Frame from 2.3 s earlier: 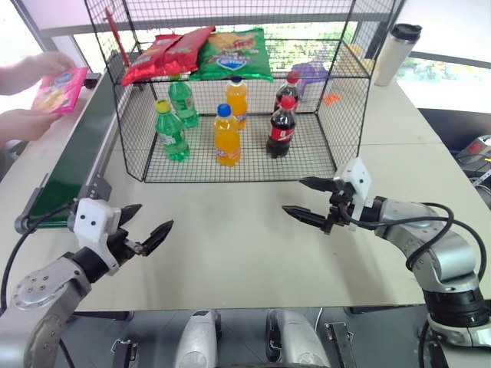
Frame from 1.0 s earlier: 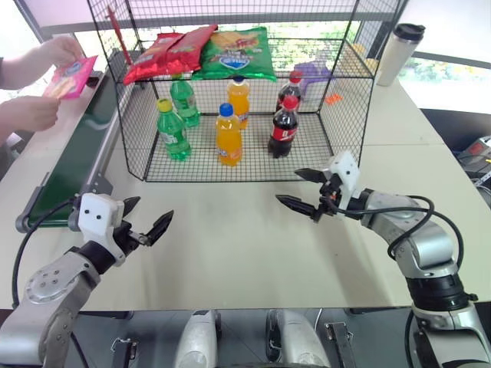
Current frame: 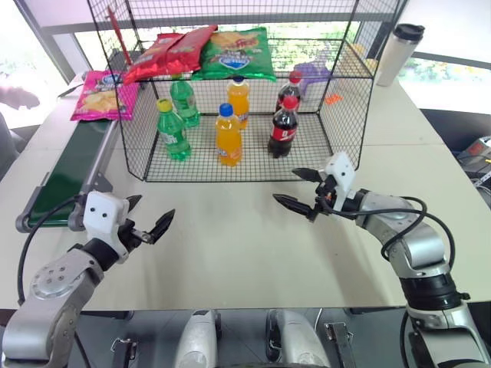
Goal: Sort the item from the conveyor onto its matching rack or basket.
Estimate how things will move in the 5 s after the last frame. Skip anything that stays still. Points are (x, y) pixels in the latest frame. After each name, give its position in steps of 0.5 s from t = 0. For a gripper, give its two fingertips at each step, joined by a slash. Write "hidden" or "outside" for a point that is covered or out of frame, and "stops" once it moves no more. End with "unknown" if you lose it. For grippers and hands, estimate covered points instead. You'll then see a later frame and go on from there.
pink chip bag: (106, 96) (90, 121) (79, 147) (67, 181) (60, 196) (59, 194) (54, 181) (32, 156) (20, 148) (65, 179) (104, 154)
left gripper: (142, 195)/(175, 209) (59, 175)/(79, 189) (20, 210)/(51, 236) (11, 225)/(46, 250) (17, 218)/(52, 242) (14, 205)/(50, 231) (17, 198)/(48, 223) outside outside outside (49, 115)/(55, 135)
right gripper: (292, 171)/(272, 195) (277, 150)/(260, 175) (241, 141)/(228, 171) (233, 147)/(221, 178) (234, 150)/(221, 180) (236, 151)/(222, 180) (239, 151)/(224, 180) (242, 147)/(227, 174) (250, 140)/(233, 164) (262, 133)/(245, 154) (263, 179)/(245, 204)

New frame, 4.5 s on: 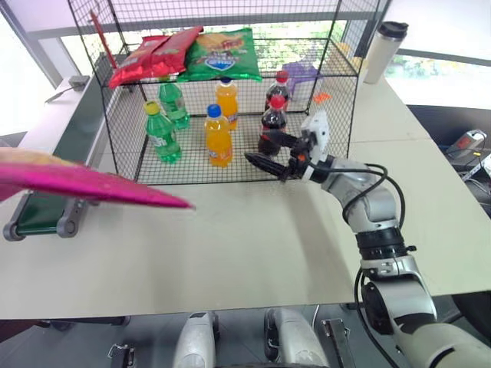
pink chip bag: (65, 179) (104, 154) (141, 119) (157, 127) (170, 135) (218, 117) (303, 67) (322, 52) (318, 44) (306, 54) (295, 65)
left gripper: outside (49, 115)/(55, 135) (100, 80)/(106, 97) (108, 92)/(115, 110) (109, 95)/(117, 116) (116, 93)/(129, 111) (154, 104)/(174, 114) (179, 116)/(199, 123) (185, 124)/(204, 131) (186, 126)/(205, 133) (188, 129)/(206, 135)
right gripper: (262, 133)/(245, 154) (263, 179)/(245, 204) (227, 166)/(203, 196) (219, 144)/(202, 168) (218, 134)/(206, 152) (256, 117)/(246, 133) (325, 61)/(317, 79) (330, 44)/(322, 61) (326, 35)/(319, 52) (319, 49)/(311, 67) (311, 61)/(301, 89)

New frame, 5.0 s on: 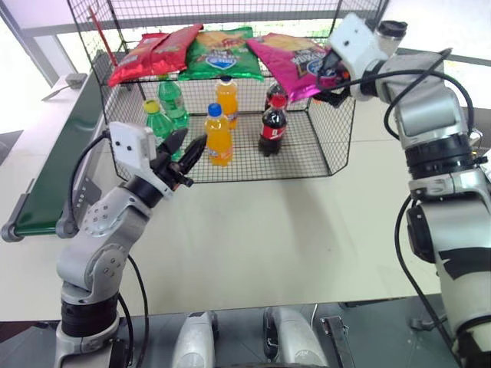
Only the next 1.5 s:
pink chip bag: (295, 65) (291, 62) (287, 59) (284, 57)
right gripper: (311, 61)/(301, 89) (306, 62)/(290, 90) (301, 62)/(280, 91) (300, 61)/(273, 91)

